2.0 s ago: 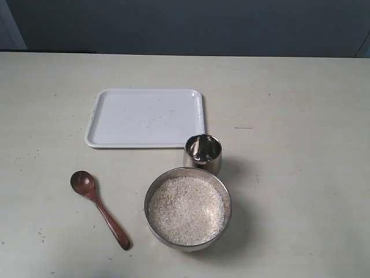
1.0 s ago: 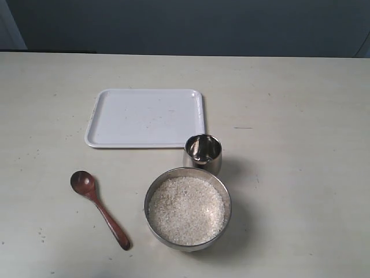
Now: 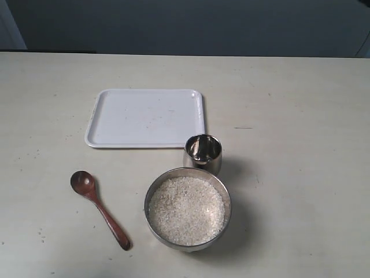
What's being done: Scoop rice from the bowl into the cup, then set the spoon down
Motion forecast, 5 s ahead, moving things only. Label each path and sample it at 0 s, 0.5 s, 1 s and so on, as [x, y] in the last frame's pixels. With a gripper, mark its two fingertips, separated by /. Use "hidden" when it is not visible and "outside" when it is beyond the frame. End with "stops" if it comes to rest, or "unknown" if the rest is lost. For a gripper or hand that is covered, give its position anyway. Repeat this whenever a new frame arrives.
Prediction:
red-brown wooden spoon: [99, 207] [99, 207] [99, 207] [99, 207] [99, 207] [99, 207] [99, 207] [99, 207] [99, 207] [86, 204] [74, 201]
robot's right gripper: outside outside [329, 124]/[329, 124] [204, 144]/[204, 144] [90, 178]/[90, 178] [89, 241]/[89, 241] [82, 258]/[96, 234] [76, 248]/[95, 223] [95, 245]/[114, 221] [101, 247]/[115, 229] [92, 226]/[99, 216]

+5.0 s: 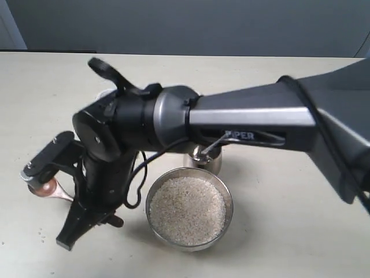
red-brown wooden spoon: [74, 201] [103, 151] [151, 118] [238, 170] [238, 185] [236, 195] [232, 202] [210, 196] [200, 198] [205, 195] [209, 192]
robot's right gripper: [92, 226]/[99, 216] [131, 166]/[136, 156] [178, 145]/[184, 134] [262, 192]/[267, 179] [264, 205]/[268, 192] [264, 214]/[266, 201] [257, 222]/[259, 209] [243, 221]/[245, 208] [224, 217]/[226, 203] [234, 216]/[237, 203] [237, 208]/[239, 195]

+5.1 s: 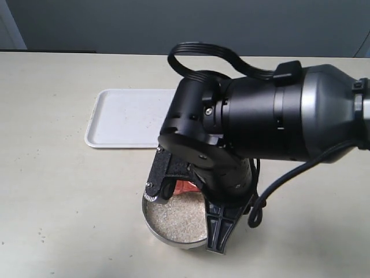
red-brown wooden spoon: [209, 192] [210, 203] [210, 212] [209, 215] [208, 219] [209, 216] [215, 196] [226, 178] [244, 160] [244, 157] [243, 153]
robot's right gripper: [237, 210]/[239, 197] [239, 219]/[241, 206] [236, 233]/[238, 219] [232, 244]/[235, 231] [230, 242]/[234, 228] [229, 244]/[235, 231] [237, 221]/[244, 211] [248, 204]/[255, 194] [267, 186]/[274, 179] [259, 182]/[266, 174] [262, 176]/[267, 167]

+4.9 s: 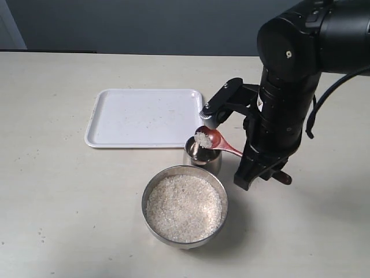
red-brown wooden spoon: [242, 155] [245, 149] [246, 147] [247, 145] [247, 143] [247, 142] [247, 141] [249, 139] [249, 138] [244, 134] [217, 94]
robot's right gripper: [261, 179]/[266, 170] [265, 171]/[271, 162] [267, 169]/[272, 159] [268, 165]/[273, 156] [269, 164]/[274, 155] [267, 161]/[271, 151] [269, 160]/[273, 150] [274, 160]/[277, 150] [270, 155]/[274, 144] [272, 157]/[275, 146] [242, 116]/[247, 106]

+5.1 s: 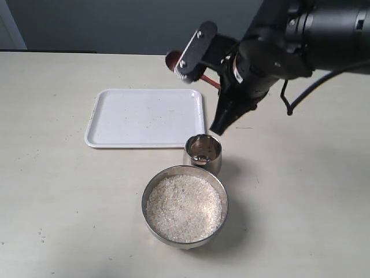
red-brown wooden spoon: [209, 81] [164, 80] [153, 97] [152, 103] [155, 109] [160, 112] stops
robot's right gripper: [230, 102]/[236, 93] [184, 108]/[189, 101] [171, 120]/[175, 114] [168, 130]/[173, 124] [167, 131]/[175, 122] [163, 88]/[166, 86] [227, 50]/[227, 50] outside outside outside outside

